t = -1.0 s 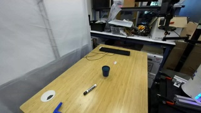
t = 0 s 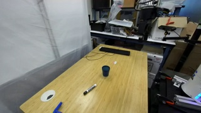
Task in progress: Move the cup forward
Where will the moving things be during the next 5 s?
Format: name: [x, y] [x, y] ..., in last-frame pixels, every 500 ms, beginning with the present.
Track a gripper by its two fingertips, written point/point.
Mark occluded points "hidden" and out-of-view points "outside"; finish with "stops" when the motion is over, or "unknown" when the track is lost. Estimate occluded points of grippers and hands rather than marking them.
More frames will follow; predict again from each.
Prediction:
gripper: [145, 40]/[140, 42] [127, 43]/[121, 46] [127, 44]/[121, 47] [123, 48]/[118, 51] [116, 53]/[111, 57] [114, 55]/[109, 59] [113, 57]/[109, 61] [111, 60]/[107, 64] [110, 63]/[106, 67] [110, 65]/[106, 69] [109, 67]/[107, 69]

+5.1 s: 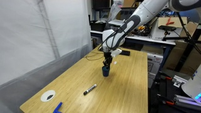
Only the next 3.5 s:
dark blue cup: [106, 71] [106, 73] [109, 77] [115, 81] [120, 81] stops
gripper: [109, 68]/[107, 69] [108, 69]/[107, 70] [110, 74]/[110, 74] [115, 77]/[115, 77] [118, 76]/[118, 77] [118, 76]/[118, 76] [118, 74]/[120, 78] [115, 68]/[119, 74]

